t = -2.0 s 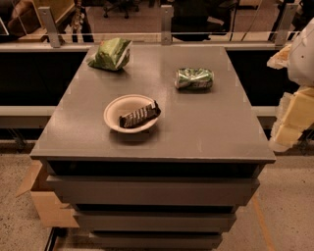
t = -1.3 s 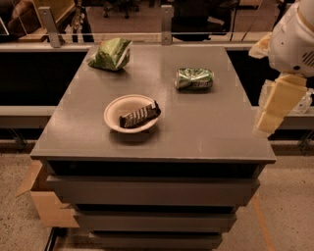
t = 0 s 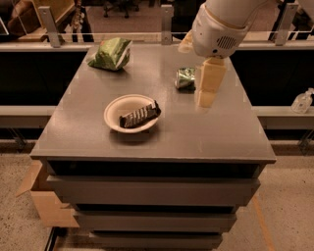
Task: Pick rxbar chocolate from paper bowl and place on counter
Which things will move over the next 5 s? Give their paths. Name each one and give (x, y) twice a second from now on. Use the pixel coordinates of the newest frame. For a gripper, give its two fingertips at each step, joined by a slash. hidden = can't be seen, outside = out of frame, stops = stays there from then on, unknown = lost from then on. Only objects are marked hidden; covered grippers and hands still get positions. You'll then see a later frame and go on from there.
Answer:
robot gripper: (201, 111)/(180, 50) (190, 112)/(170, 55) (183, 112)/(164, 55) (175, 114)/(156, 58) (166, 121)/(147, 65) (163, 127)/(144, 73) (162, 131)/(143, 80) (158, 129)/(143, 92) (157, 129)/(142, 94) (156, 128)/(142, 95) (156, 125)/(144, 98)

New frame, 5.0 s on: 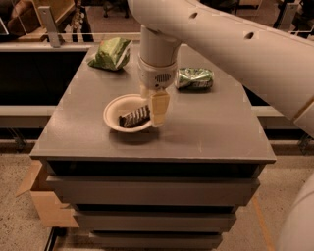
black rxbar chocolate bar: (139, 115) (136, 112) (136, 105) (137, 97) (134, 93) (133, 93) (133, 103) (132, 105) (132, 108) stops
white paper bowl: (131, 113) (130, 107) (130, 103) (130, 102) (130, 103) (129, 103) (126, 103) stops
robot gripper: (156, 125)/(144, 98) (152, 119)/(146, 105) (149, 110)/(145, 103) (146, 103)/(144, 97) (143, 98)/(141, 93) (142, 99)/(140, 94) (141, 107)/(139, 102) (141, 110)/(138, 105) (140, 113)/(138, 107) (145, 121)/(133, 96) (150, 129)/(129, 85)

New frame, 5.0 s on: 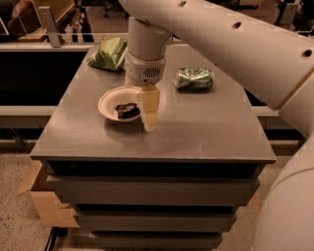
black rxbar chocolate bar: (132, 110) (132, 110) (132, 110) (132, 110) (132, 110) (130, 109) (130, 108) (137, 102) (147, 95) (157, 82) (167, 75)
white paper bowl: (125, 104) (125, 104) (125, 104) (125, 104) (125, 104) (124, 103) (124, 103) (129, 103) (136, 102) stops
robot gripper: (150, 129)/(129, 85) (149, 132)/(126, 84) (149, 134)/(124, 83) (143, 129)/(126, 95) (137, 119)/(132, 108) (135, 112)/(132, 106) (135, 108)/(132, 103) (141, 99)/(139, 95) (151, 85)/(148, 81) (162, 72)/(159, 68) (172, 66)/(170, 62)

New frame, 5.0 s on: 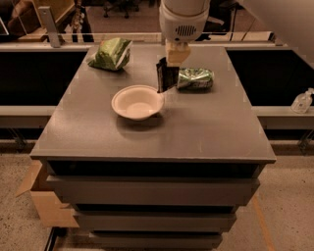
black rxbar chocolate bar: (167, 75) (180, 78) (184, 89) (184, 100) (182, 104) (183, 108) (183, 109) (182, 111) (181, 118) stops
robot gripper: (172, 66)/(170, 62) (185, 70)/(183, 66) (189, 82)/(187, 77) (190, 94)/(188, 89) (190, 105)/(188, 101) (189, 110)/(187, 105) (188, 111)/(186, 106) (188, 116)/(187, 102) (187, 131)/(188, 89) (193, 135)/(194, 82) (215, 133)/(221, 81)

